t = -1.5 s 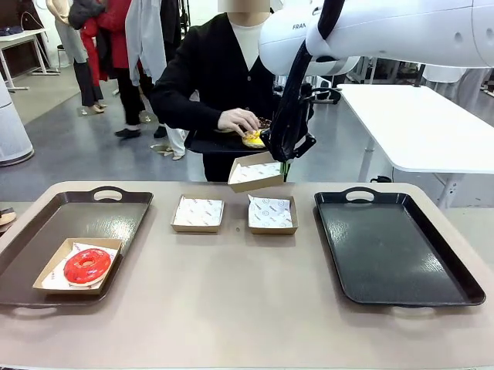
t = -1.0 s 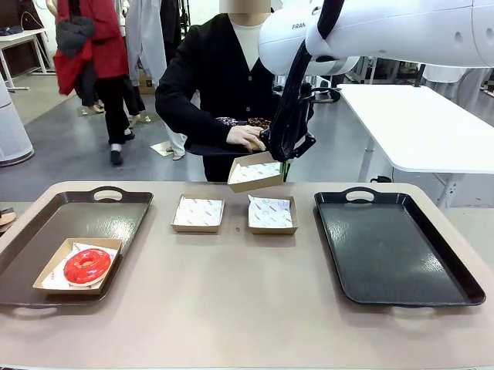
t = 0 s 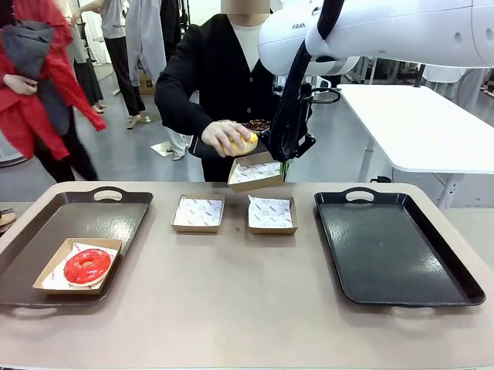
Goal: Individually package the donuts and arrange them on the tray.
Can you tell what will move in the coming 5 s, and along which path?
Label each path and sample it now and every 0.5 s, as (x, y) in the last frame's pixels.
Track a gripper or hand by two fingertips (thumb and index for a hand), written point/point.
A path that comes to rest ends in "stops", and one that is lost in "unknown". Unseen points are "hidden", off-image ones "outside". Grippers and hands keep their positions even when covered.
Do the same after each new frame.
yellow frosted donut: (240, 143) (245, 152) (250, 162) (255, 172) (255, 172) (255, 172) (274, 164) (318, 171) (347, 193) (367, 214) (368, 220)
donut with pastel sprinkles: (225, 127) (223, 129) (220, 130) (218, 132) (215, 132) (216, 132) (224, 129) (229, 127) stops
chocolate frosted donut: (259, 127) (257, 129) (255, 130) (252, 132) (250, 131) (251, 132) (259, 129) (265, 128) stops
small black serving tray: (242, 141) (240, 142) (237, 143) (234, 144) (231, 144) (232, 144) (241, 141) (247, 139) stops
paper-lined cardboard box: (256, 172) (256, 172) (256, 173) (256, 173) (256, 173) (256, 173) (278, 165) (325, 171) (356, 192) (377, 212) (377, 217)
hand on the left: (243, 133)/(250, 140) (224, 135)/(227, 142) (205, 137)/(204, 144) (186, 139)/(181, 146) (183, 139)/(178, 146) (184, 138)/(179, 145) (192, 136)/(187, 142) (197, 132)/(193, 138) stops
robot's left gripper: outside outside outside outside outside outside (8, 190)/(3, 226) (65, 153)/(44, 183) (116, 151)/(83, 167) (142, 166)/(107, 170) (151, 185)/(118, 184)
robot's right gripper: (284, 172)/(283, 172) (284, 172)/(283, 172) (284, 172)/(283, 172) (284, 172)/(283, 172) (284, 172)/(283, 172) (284, 172)/(283, 172) (305, 162)/(304, 162) (354, 172)/(354, 172) (391, 190)/(390, 189) (405, 221)/(404, 221) (404, 232)/(403, 232)

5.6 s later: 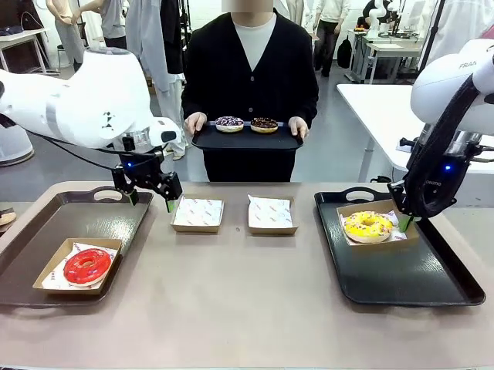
yellow frosted donut: (368, 227) (368, 227) (368, 227) (368, 227) (368, 227) (369, 234) (368, 248) (370, 256) (369, 260) stops
paper-lined cardboard box: (377, 224) (377, 224) (377, 224) (377, 224) (377, 224) (377, 232) (377, 246) (379, 255) (379, 258) stops
robot's left gripper: (170, 209)/(137, 203) (185, 215)/(153, 209) (193, 205)/(163, 201) (194, 204)/(164, 200) (194, 204)/(164, 200) (193, 204)/(162, 201) (187, 206)/(155, 205) (194, 207)/(162, 210) stops
robot's right gripper: (405, 229)/(404, 229) (405, 229)/(404, 229) (405, 229)/(404, 229) (405, 229)/(404, 229) (405, 229)/(404, 229) (406, 234)/(405, 234) (404, 249)/(403, 249) (407, 256)/(406, 256) (407, 259)/(406, 259) (405, 262)/(404, 262) (403, 263)/(403, 263)

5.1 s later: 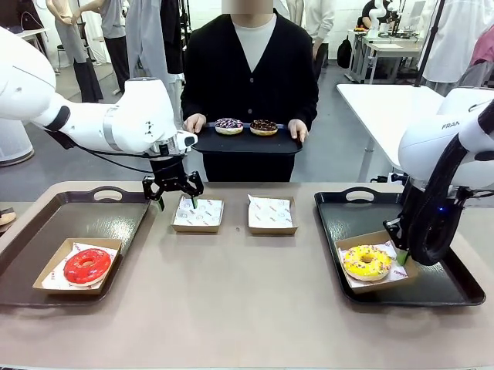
paper-lined cardboard box: (198, 214) (198, 214) (199, 214) (200, 214) (200, 206) (199, 196) (198, 185) (199, 169) (203, 159) (208, 159) (208, 159)
hand on the left: (197, 132)/(192, 137) (197, 132)/(192, 138) (197, 132)/(192, 138) (197, 132)/(192, 138) (197, 132)/(192, 138) (197, 131)/(192, 137) (198, 131)/(192, 136) (203, 126)/(196, 133) (224, 118)/(217, 129) (243, 119)/(238, 127) (239, 116)/(234, 121)
robot's left gripper: (194, 207)/(164, 210) (192, 209)/(167, 211) (189, 212)/(170, 213) (181, 214)/(177, 214) (178, 213)/(178, 213) (177, 206)/(176, 206) (175, 178)/(174, 178) (175, 161)/(175, 161) (179, 155)/(178, 155) (184, 154)/(184, 154) (184, 154)/(184, 154)
robot's right gripper: (403, 263)/(402, 263) (401, 263)/(401, 263) (420, 261)/(385, 258) (419, 262)/(385, 259) (424, 260)/(384, 256) (443, 258)/(405, 247) outside/(490, 207) outside outside outside outside

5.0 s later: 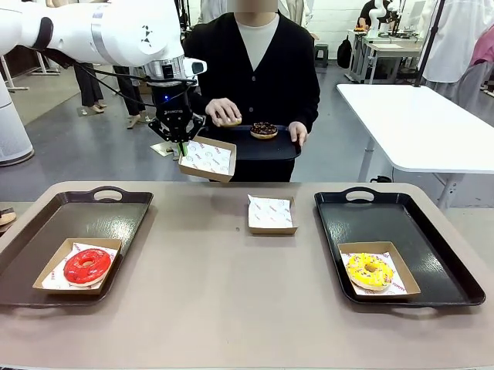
donut with pastel sprinkles: (227, 119) (222, 112) (215, 156) (213, 160) (212, 162) (212, 162) (212, 162) (211, 161) (186, 156) (143, 164) (118, 172)
chocolate frosted donut: (264, 130) (263, 131) (263, 132) (261, 133) (258, 133) (251, 135) (248, 136) (255, 134) (262, 133) stops
small black serving tray: (245, 143) (245, 143) (247, 144) (244, 145) (241, 146) (234, 146) (232, 147) (238, 145) (245, 144) stops
paper-lined cardboard box: (208, 159) (208, 159) (208, 160) (208, 162) (208, 163) (208, 163) (208, 163) (206, 162) (180, 157) (136, 164) (110, 171)
hand on the left: (239, 116)/(234, 121) (235, 110)/(228, 113) (235, 150)/(226, 160) (226, 130)/(220, 137) (194, 127)/(190, 133) (189, 130)/(185, 138) (188, 132)/(183, 139) (189, 131)/(185, 138) (197, 133)/(191, 140) stops
hand on the right: (294, 141)/(301, 146) (294, 141)/(301, 146) (295, 141)/(302, 146) (291, 143)/(299, 147) (289, 144)/(296, 149) (282, 145)/(290, 149) (280, 146)/(287, 150) (286, 143)/(294, 148) (293, 142)/(300, 147) stops
robot's left gripper: (184, 154)/(184, 154) (184, 154)/(184, 154) (184, 154)/(184, 154) (184, 154)/(184, 154) (184, 154)/(184, 154) (184, 154)/(184, 154) (184, 154)/(184, 154) (183, 154)/(183, 154) (153, 139)/(153, 139) (110, 157)/(110, 157) (82, 166)/(82, 166)
robot's right gripper: outside outside outside outside outside outside outside outside outside (437, 168)/(409, 140) (386, 170)/(353, 154)

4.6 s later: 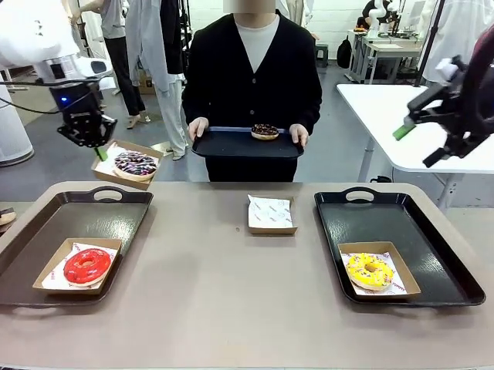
donut with pastel sprinkles: (134, 166) (113, 173) (108, 193) (108, 193) (108, 193) (108, 193) (108, 193) (108, 193) (108, 193) (110, 195) (114, 199)
paper-lined cardboard box: (127, 165) (106, 173) (102, 190) (102, 190) (102, 190) (102, 190) (102, 190) (102, 190) (102, 190) (104, 193) (108, 197)
robot's left gripper: (102, 160)/(102, 160) (81, 169)/(81, 169) (78, 183)/(77, 183) (77, 184)/(77, 184) (77, 184)/(77, 184) (78, 184)/(77, 184) (78, 184)/(77, 184) (78, 184)/(77, 184) (78, 184)/(77, 184) (78, 184)/(77, 184) (85, 190)/(85, 190)
robot's right gripper: (423, 165)/(393, 140) (379, 174)/(345, 160) (351, 191)/(317, 183) (349, 191)/(315, 184) (349, 191)/(315, 184) (327, 182)/(293, 178) (308, 181)/(276, 179) (309, 193)/(278, 191) (309, 202)/(279, 199) (309, 201)/(279, 199) (308, 210)/(278, 208)

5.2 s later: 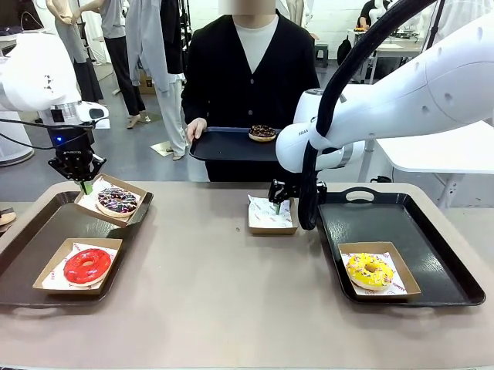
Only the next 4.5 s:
paper-lined cardboard box: (110, 200) (112, 203) (114, 207) (115, 206) (116, 210) stops
paper-lined cardboard box: (272, 215) (272, 215) (272, 215) (272, 215) (272, 215) (272, 215) (272, 214) (273, 212) (286, 184) (284, 169)
robot's left gripper: (87, 193)/(87, 193) (88, 196)/(88, 196) (91, 200)/(91, 200) (92, 201)/(91, 201) (100, 200)/(85, 200) (105, 199)/(80, 199) (108, 198)/(77, 198) (109, 188)/(76, 193) (65, 156)/(44, 181) (20, 162)/(13, 197)
robot's right gripper: (308, 214)/(278, 212) (308, 216)/(278, 214) (307, 215)/(277, 213) (303, 213)/(280, 211) (294, 214)/(287, 213) (291, 213)/(290, 213) (291, 213)/(290, 213) (295, 206)/(295, 206) (312, 177)/(311, 177) (308, 162)/(307, 162)

